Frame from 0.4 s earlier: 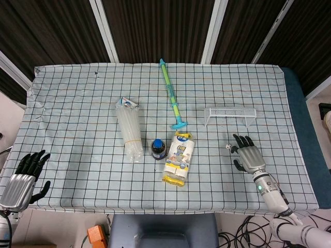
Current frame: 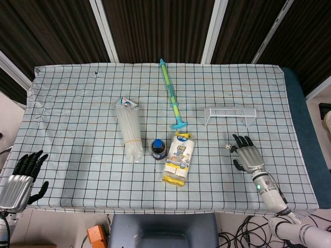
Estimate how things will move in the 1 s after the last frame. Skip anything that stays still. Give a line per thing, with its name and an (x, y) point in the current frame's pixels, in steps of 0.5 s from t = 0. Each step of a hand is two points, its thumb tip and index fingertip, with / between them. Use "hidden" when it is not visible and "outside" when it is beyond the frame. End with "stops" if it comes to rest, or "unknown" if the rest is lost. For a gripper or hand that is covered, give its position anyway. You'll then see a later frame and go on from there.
small black-and-white soccer ball: (228, 146) (218, 129) hidden
right robot hand: (234, 161)/(232, 151) (233, 156)/(229, 134) (246, 156)/(244, 131)

